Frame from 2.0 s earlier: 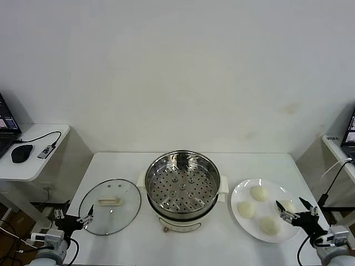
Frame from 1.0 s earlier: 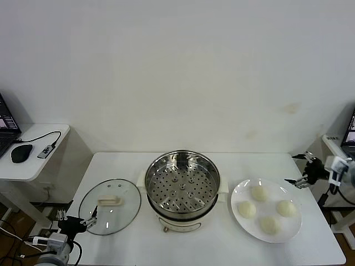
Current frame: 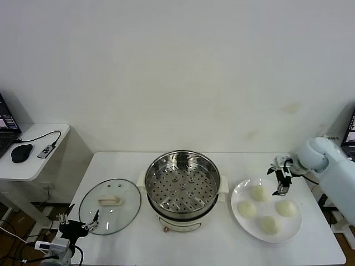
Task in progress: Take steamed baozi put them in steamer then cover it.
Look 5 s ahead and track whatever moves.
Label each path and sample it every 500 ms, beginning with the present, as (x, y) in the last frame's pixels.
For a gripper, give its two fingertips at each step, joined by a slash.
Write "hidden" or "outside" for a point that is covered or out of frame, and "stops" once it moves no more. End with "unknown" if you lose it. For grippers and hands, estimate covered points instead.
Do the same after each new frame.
white baozi: (259, 193) (259, 193) (259, 193) (259, 193) (259, 183) (252, 165) (221, 152) (194, 152) (187, 160) (183, 168) (181, 169)
robot's right gripper: (265, 178)/(269, 197) (260, 183)/(264, 201) (258, 184)/(262, 203) (259, 187)/(262, 201) (263, 178)/(265, 191) (242, 154)/(245, 168) (206, 141)/(215, 153) (183, 153)/(197, 159) (179, 162)/(193, 164) (175, 170)/(189, 172) (170, 163)/(190, 168)

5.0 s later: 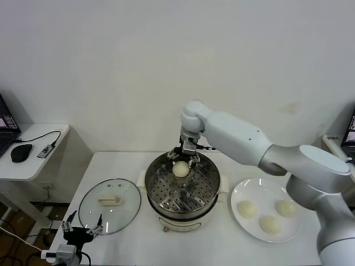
white baozi: (247, 209) (247, 209) (247, 209) (247, 209) (247, 209) (247, 209) (247, 209) (247, 209) (247, 209) (248, 205) (242, 184)
robot's left gripper: (78, 210)/(103, 213) (80, 209)/(105, 213) (83, 209)/(107, 214) (84, 211)/(109, 216) (83, 212)/(108, 217) (83, 212)/(107, 217) (85, 213)/(109, 218) (85, 214)/(109, 219) (85, 214)/(109, 219) (87, 215)/(111, 219) (85, 210)/(109, 214)
robot's right gripper: (170, 163)/(190, 168) (196, 142)/(210, 160) (241, 164)/(247, 186) (253, 186)/(257, 208) (254, 195)/(256, 216) (252, 199)/(253, 219) (250, 202)/(251, 222) (247, 201)/(248, 221) (246, 202)/(247, 219) (249, 199)/(250, 212) (240, 174)/(241, 187)

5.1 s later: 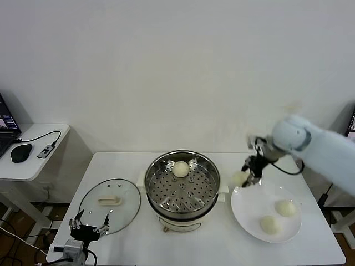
white baozi: (241, 178) (214, 159) (178, 163) (168, 176) (164, 183) stops
robot's left gripper: (85, 208)/(109, 213) (81, 204)/(106, 209) (80, 203)/(105, 207) (81, 201)/(106, 206) (83, 202)/(108, 207) (86, 204)/(110, 209) (86, 209)/(110, 214) (88, 215)/(112, 219) (88, 218)/(112, 222) stops
robot's right gripper: (236, 166)/(237, 180) (203, 153)/(205, 166) (175, 162)/(177, 175) (167, 175)/(169, 188) (162, 179)/(165, 193) (169, 165)/(173, 185) (215, 154)/(221, 176) (252, 181)/(259, 202) (263, 198)/(271, 219) (266, 205)/(273, 226) (268, 213)/(276, 234)

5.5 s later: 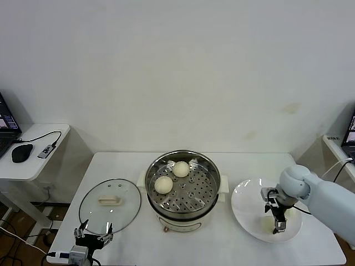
white baozi: (270, 224) (270, 222) (264, 206) (242, 172) (196, 152) (192, 175) (189, 193) (183, 201) (179, 201) stops
robot's left gripper: (89, 219)/(113, 223) (90, 219)/(113, 222) (94, 218)/(116, 221) (90, 214)/(113, 218) (84, 214)/(109, 217) (84, 213)/(109, 215) (85, 213)/(110, 215) (83, 212)/(108, 214) (85, 211)/(109, 214) (88, 210)/(112, 213) (90, 209)/(114, 212)
robot's right gripper: (266, 214)/(273, 235) (267, 218)/(273, 233) (267, 209)/(271, 221) (234, 156)/(238, 168) (189, 153)/(199, 163) (185, 179)/(199, 183) (181, 197)/(195, 198) (174, 206)/(188, 206) (169, 201)/(190, 203) (183, 174)/(206, 185) (236, 156)/(246, 177)

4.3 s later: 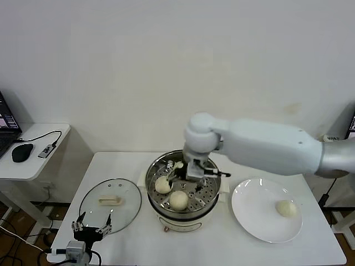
white baozi: (286, 208) (286, 208) (286, 208) (286, 208) (286, 208) (286, 208) (286, 208) (288, 203) (275, 184) (241, 174) (213, 168)
robot's left gripper: (87, 211)/(111, 214) (89, 209)/(113, 212) (92, 210)/(116, 213) (91, 214)/(115, 218) (92, 215)/(115, 219) (93, 217)/(116, 221) (94, 218)/(117, 222) (96, 217)/(119, 221) (94, 211)/(117, 215) (91, 207)/(115, 212) (90, 207)/(113, 211)
robot's right gripper: (173, 187)/(197, 193) (213, 157)/(228, 176) (262, 167)/(268, 187) (281, 184)/(286, 204) (286, 195)/(291, 215) (283, 198)/(287, 217) (282, 200)/(285, 216) (287, 198)/(289, 209) (270, 179)/(271, 190) (230, 162)/(231, 174) (207, 162)/(209, 173)

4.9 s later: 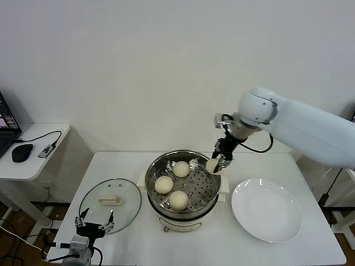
white baozi: (214, 166) (208, 175) (203, 181) stops
robot's left gripper: (90, 207)/(114, 211) (89, 206)/(113, 210) (90, 207)/(114, 211) (90, 207)/(114, 211) (87, 208)/(111, 210) (87, 205)/(112, 207) (81, 200)/(106, 202) (81, 185)/(100, 194) (105, 186)/(112, 199) (106, 189)/(110, 203) (102, 183)/(106, 197)
robot's right gripper: (211, 162)/(213, 173) (199, 171)/(201, 183) (200, 176)/(202, 189) (203, 164)/(206, 184) (208, 129)/(201, 152) (253, 116)/(232, 128) (279, 169)/(258, 169) (285, 186)/(264, 184) (282, 191)/(261, 189) (279, 194)/(258, 192) (279, 197)/(257, 195)

